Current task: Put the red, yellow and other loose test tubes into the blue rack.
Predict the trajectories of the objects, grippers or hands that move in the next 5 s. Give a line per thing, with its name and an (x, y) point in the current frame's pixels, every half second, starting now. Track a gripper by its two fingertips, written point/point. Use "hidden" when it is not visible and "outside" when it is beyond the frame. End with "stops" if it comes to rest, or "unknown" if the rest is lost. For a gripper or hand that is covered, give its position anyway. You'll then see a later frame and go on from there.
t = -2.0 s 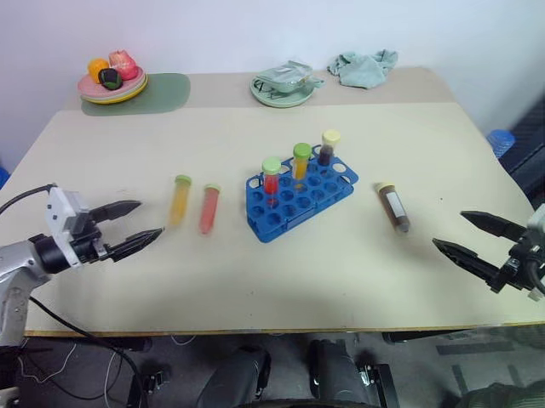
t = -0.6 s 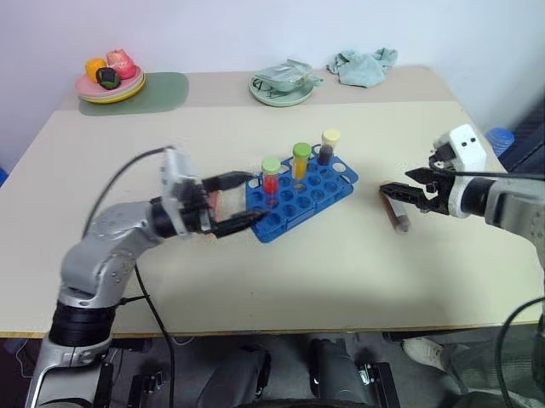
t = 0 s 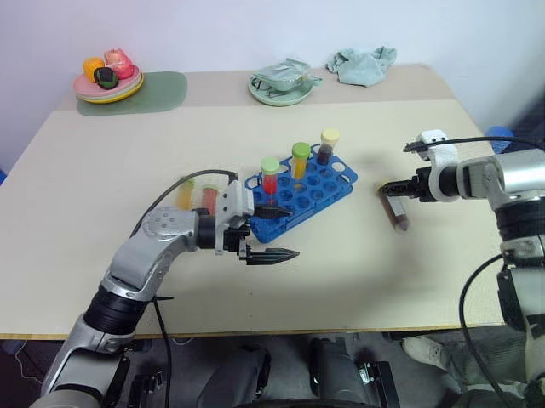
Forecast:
brown test tube with cream cap: (393, 207) (393, 207) (397, 207) (351, 159) (342, 136) (330, 150) (328, 158) (327, 166) stops
yellow test tube with green cap: (183, 201) (183, 201) (183, 201) (183, 201) (169, 203) (166, 207) (167, 205) stops
red test tube with light green cap: (208, 209) (208, 209) (206, 208) (204, 207) (191, 211) hidden hidden (190, 212) stops
left gripper: (293, 212)/(300, 253) (294, 216)/(301, 255) (292, 216)/(300, 255) (280, 212)/(290, 249) (261, 209)/(275, 244) (253, 207)/(267, 242) (226, 193)/(217, 208) (200, 179)/(170, 177) (185, 174)/(168, 176) (179, 184)/(158, 183) (185, 195)/(161, 193)
right gripper: (386, 186)/(379, 190) (375, 189)/(368, 196) (380, 191)/(374, 198) (348, 135)/(334, 146) (358, 118)/(334, 119) (344, 132)/(322, 132) (352, 136)/(328, 150) (360, 142)/(334, 170) (357, 170)/(348, 212) (349, 171)/(344, 214) (343, 168)/(341, 215)

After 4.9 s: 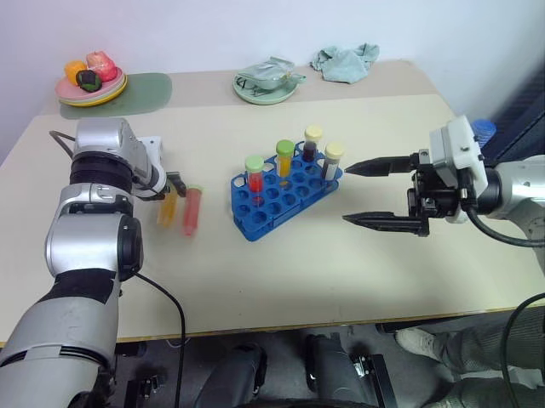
yellow test tube with green cap: (168, 202) (168, 202) (162, 196) (155, 190) (205, 173) (271, 147) (306, 151) (318, 167) (314, 175) (311, 182) (309, 183)
left gripper: (185, 195)/(161, 193) (186, 195)/(163, 193) (177, 185)/(165, 187) (168, 176)/(166, 181) (212, 154)/(222, 165) (275, 126)/(289, 138) (308, 129)/(324, 140) (316, 153)/(331, 161) (311, 161)/(328, 169) (298, 157)/(326, 181) (209, 100)/(249, 107)
right gripper: (344, 171)/(342, 218) (340, 156)/(336, 203) (333, 154)/(329, 201) (326, 152)/(323, 199) (337, 153)/(329, 196) (377, 168)/(354, 204) (391, 181)/(362, 213) (388, 178)/(357, 208) (388, 178)/(356, 210) (387, 178)/(357, 209) (369, 172)/(345, 204)

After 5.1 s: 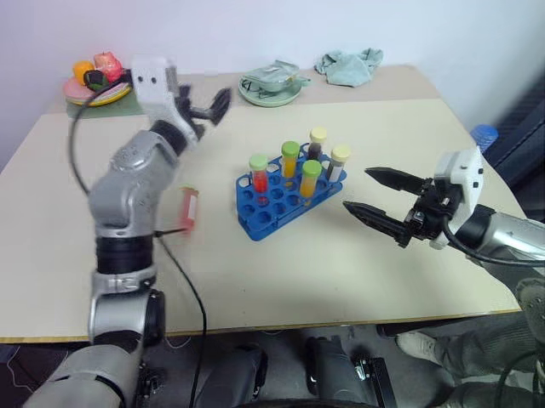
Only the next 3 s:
red test tube with light green cap: (188, 210) (190, 210) (188, 203) (185, 192) (222, 181) (255, 187) (288, 193)
left gripper: (188, 86)/(230, 88) (181, 174)/(207, 176) (186, 189)/(201, 192) (192, 179)/(197, 187) (228, 168)/(236, 174) (258, 174)/(268, 183) (288, 179)/(301, 192)
right gripper: (364, 170)/(342, 202) (358, 183)/(342, 218) (357, 191)/(345, 229) (357, 191)/(347, 232) (357, 188)/(343, 227) (359, 185)/(341, 223) (361, 183)/(339, 220)

